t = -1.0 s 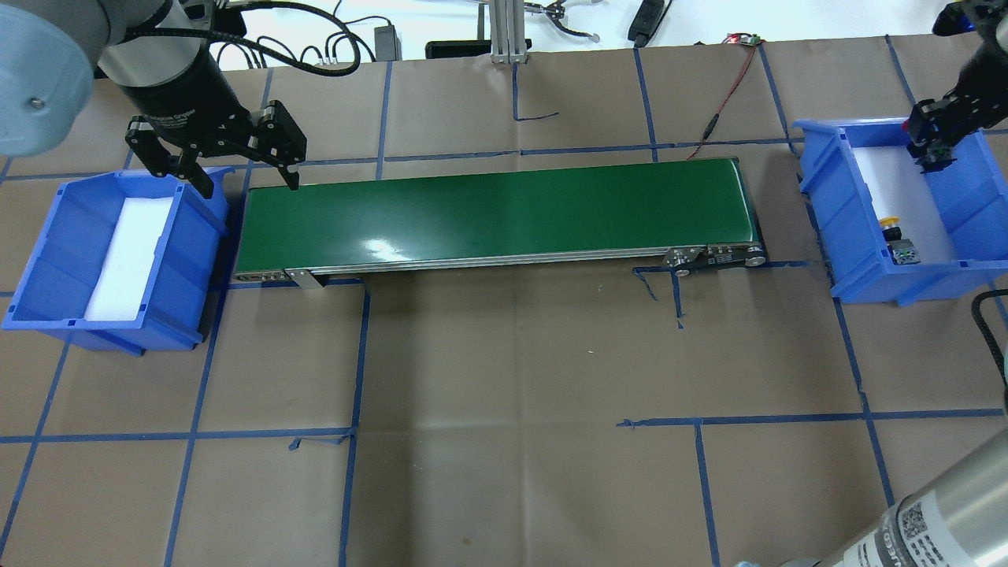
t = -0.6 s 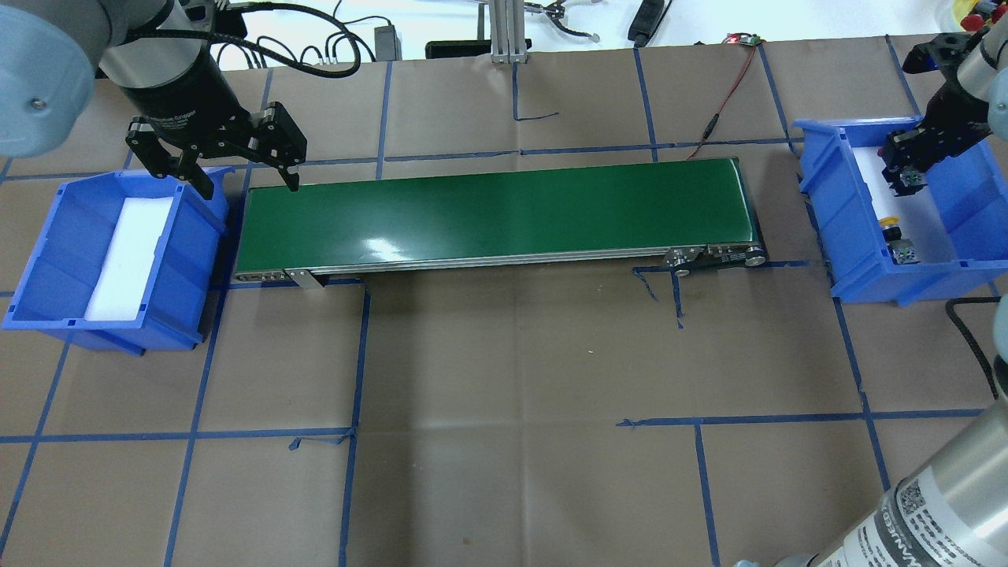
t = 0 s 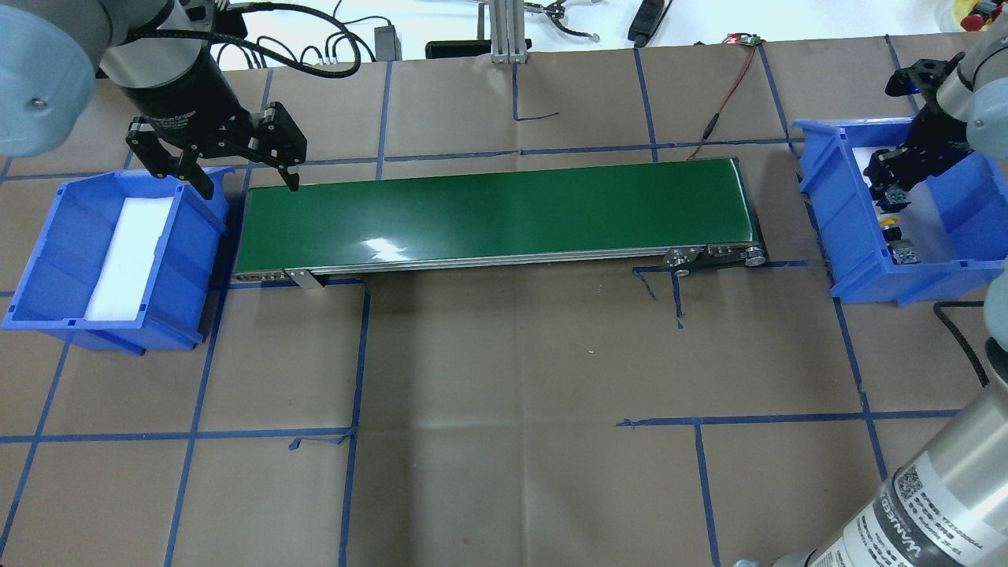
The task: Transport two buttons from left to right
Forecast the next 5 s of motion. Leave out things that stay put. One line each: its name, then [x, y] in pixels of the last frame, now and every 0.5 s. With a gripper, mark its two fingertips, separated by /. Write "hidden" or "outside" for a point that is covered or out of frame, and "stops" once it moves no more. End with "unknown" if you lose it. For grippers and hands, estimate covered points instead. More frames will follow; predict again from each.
robot's right gripper: [878, 193]/[902, 189] [869, 194]/[904, 189] [874, 177]/[929, 169] [921, 116]/[994, 111] [817, 88]/[897, 92] [712, 133]/[798, 139] [693, 169]/[778, 176] [693, 165]/[779, 171] [694, 156]/[781, 162] stops

